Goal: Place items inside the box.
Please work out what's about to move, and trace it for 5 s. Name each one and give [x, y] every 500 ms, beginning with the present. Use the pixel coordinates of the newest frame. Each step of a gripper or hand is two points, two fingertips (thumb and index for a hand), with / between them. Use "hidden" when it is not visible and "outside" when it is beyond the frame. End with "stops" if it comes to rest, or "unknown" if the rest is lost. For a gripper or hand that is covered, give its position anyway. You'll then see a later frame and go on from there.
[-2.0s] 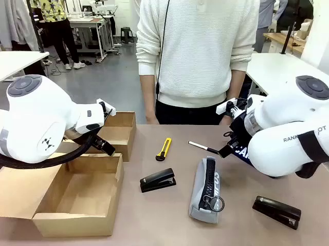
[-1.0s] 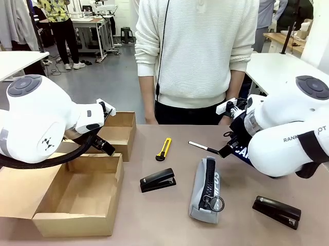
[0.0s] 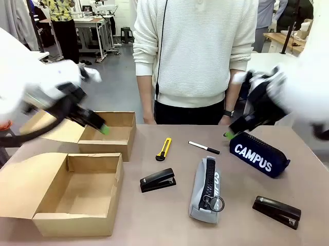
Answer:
navy pencil case: [259, 154] [259, 154] [259, 154] [259, 154] [259, 154] [258, 153] [247, 141] [194, 115] [131, 109] [104, 118] [104, 129]
hand on the left: [156, 128]/[152, 135] [157, 128]/[153, 135] [156, 128]/[152, 135] [156, 128]/[152, 135] [154, 129]/[150, 136] [154, 127]/[150, 134] [164, 116]/[161, 124] [186, 84]/[182, 94] [129, 91]/[120, 98] [105, 106]/[96, 117] [104, 121]/[99, 133]
hand on the right: [217, 128]/[221, 136] [216, 128]/[219, 136] [215, 128]/[218, 136] [214, 128]/[217, 135] [214, 115]/[213, 125] [256, 153]/[283, 159] [252, 142]/[272, 154] [210, 115]/[225, 122] [205, 113]/[209, 119] [212, 121]/[214, 127] [218, 127]/[220, 133]
robot's left gripper: [106, 132]/[87, 125] outside outside outside outside stops
robot's right gripper: [248, 130]/[229, 136] outside outside outside outside outside outside outside [323, 151]/[297, 132] [254, 195]/[224, 189] [247, 196]/[214, 192]

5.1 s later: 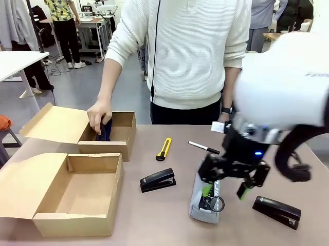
gray pencil case: [206, 190] [206, 190] [206, 190] [206, 190] [207, 190] [206, 190] [209, 197] [179, 193] [117, 193] [65, 201] [63, 190]
yellow utility knife: [164, 150] [164, 150] [164, 150] [164, 150] [164, 150] [164, 150] [164, 150] hidden hidden [164, 150] [160, 144]
hand on the left: [104, 124]/[99, 134] [108, 133]/[99, 139] [109, 133]/[96, 137] [119, 121]/[105, 125] [147, 121]/[142, 125] [133, 128]/[129, 133] [132, 128]/[128, 133] [134, 127]/[130, 133] [152, 125]/[146, 128] [174, 127]/[165, 129] [167, 143]/[160, 153]
robot's right gripper: [237, 198]/[204, 193] [223, 193]/[193, 186] [223, 196]/[195, 188] [212, 198]/[202, 195] [210, 198]/[204, 197] [208, 196]/[206, 195] [215, 208]/[212, 209] [199, 207]/[196, 208] [93, 188]/[90, 188] [66, 206]/[63, 206] [60, 192]/[57, 193]

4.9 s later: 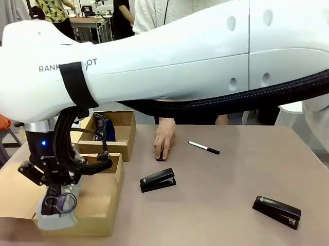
gray pencil case: [62, 192] [67, 183] [74, 187] [79, 190] [82, 188] [84, 189] stops
yellow utility knife: [164, 150] [147, 119] [122, 127] [125, 136] [125, 137] [125, 137] [125, 137] [125, 137] hidden [125, 137] [125, 137]
hand on the left: [171, 148]/[164, 159] [151, 122]/[145, 127] [122, 124]/[114, 129] [117, 126]/[113, 130] outside outside outside [131, 128]/[127, 133] outside outside outside
hand on the right: [215, 127]/[218, 134] [215, 128]/[218, 135] [214, 128]/[217, 135] outside outside outside outside [206, 128]/[209, 135] [205, 126]/[208, 133] [207, 122]/[210, 129] [208, 135]/[213, 139]
robot's right gripper: [62, 197]/[59, 197] [67, 188]/[64, 188] [73, 194]/[71, 194] [77, 198]/[75, 198] [87, 197]/[71, 196] [88, 198]/[69, 197] [93, 195]/[62, 195] [105, 181]/[68, 184] [140, 178]/[101, 184] [168, 154]/[131, 149] [260, 138]/[232, 110]

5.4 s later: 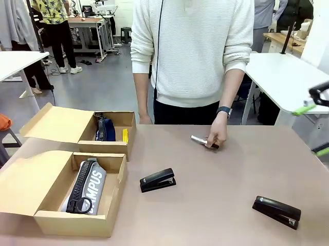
white marker with black cap: [205, 142] [189, 117] [145, 120] [120, 135] [120, 139] stops
black stapler: [158, 180] [158, 180] [158, 180] [158, 180] [158, 180] [158, 180] [158, 180] [158, 180] [158, 180] [158, 180] [164, 174]
hand on the left: [152, 127]/[148, 134] [176, 114]/[173, 118] [148, 117]/[143, 120] [142, 113]/[140, 117] [151, 110]/[151, 115] [147, 117]/[144, 123] [142, 124]/[138, 130] [152, 122]/[148, 129] [162, 125]/[162, 139] [167, 174]/[169, 192] [171, 177]/[159, 181]
hand on the right: [208, 146]/[215, 147] [193, 118]/[190, 128] [196, 112]/[196, 121] [208, 123]/[212, 128] [211, 127]/[214, 134] [209, 127]/[212, 134] [207, 127]/[210, 134] [210, 127]/[213, 134] [214, 128]/[217, 135] [217, 127]/[220, 134] [221, 128]/[223, 135]
robot's right gripper: [315, 154]/[297, 118] [315, 171]/[305, 138] [315, 172]/[304, 138] [316, 172]/[305, 138] [313, 179]/[298, 150] [291, 182]/[274, 179] [292, 181]/[276, 186] [281, 182]/[270, 194] [277, 202]/[270, 217] [279, 210]/[274, 222] [279, 213]/[276, 221]

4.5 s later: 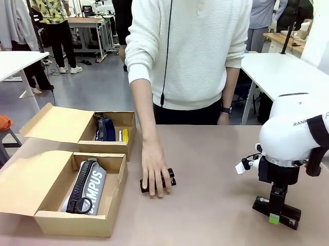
black stapler: [158, 180] [164, 174] [157, 121] [115, 119] [117, 131] [117, 134] hidden hidden hidden hidden hidden
black stapler: [277, 212] [277, 213] [278, 213] [259, 198] [218, 186] [180, 186] [100, 180] [86, 182] [90, 186] [94, 188] [98, 190]
hand on the left: [167, 174]/[169, 192] [171, 177]/[159, 181] [170, 121]/[162, 122] [123, 122]/[110, 120] [122, 125]/[108, 128] [149, 106]/[148, 114] outside outside outside outside outside
hand on the right: [217, 127]/[220, 134] [221, 128]/[223, 135] [223, 131]/[225, 138] [222, 133]/[224, 140] outside outside [212, 129]/[214, 136] outside outside outside outside
robot's right gripper: [279, 210]/[274, 222] [279, 213]/[276, 221] [279, 214]/[277, 220] [261, 204]/[255, 205] [207, 190]/[199, 185] [193, 191]/[183, 187] [97, 184]/[84, 178] [86, 180]/[74, 174] [96, 188]/[84, 184] [98, 188]/[84, 184] [103, 188]/[79, 180]

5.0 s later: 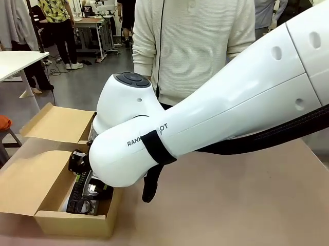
cardboard box with lid: [93, 133] [93, 133] [93, 133] [93, 132] [101, 125] [106, 129] [107, 132] stops
hand on the left: outside outside outside [84, 96]/[80, 107] [91, 72]/[89, 87] [122, 92]/[109, 96] [132, 107]/[120, 107] [135, 113]/[126, 113] [138, 116]/[129, 117] [141, 121]/[135, 125] [145, 127]/[140, 133]
hand on the right: outside outside outside [60, 116]/[55, 136] [76, 88]/[55, 117] [108, 106]/[109, 127] [122, 124]/[123, 134] [127, 132]/[124, 138] [139, 130]/[136, 136] [169, 125]/[169, 130] [198, 119]/[202, 124]
robot's right gripper: [103, 188]/[79, 180] [104, 183]/[73, 172] [127, 176]/[97, 157] [206, 155]/[190, 124] [209, 152]/[193, 120] [319, 145]/[322, 101] outside outside stops

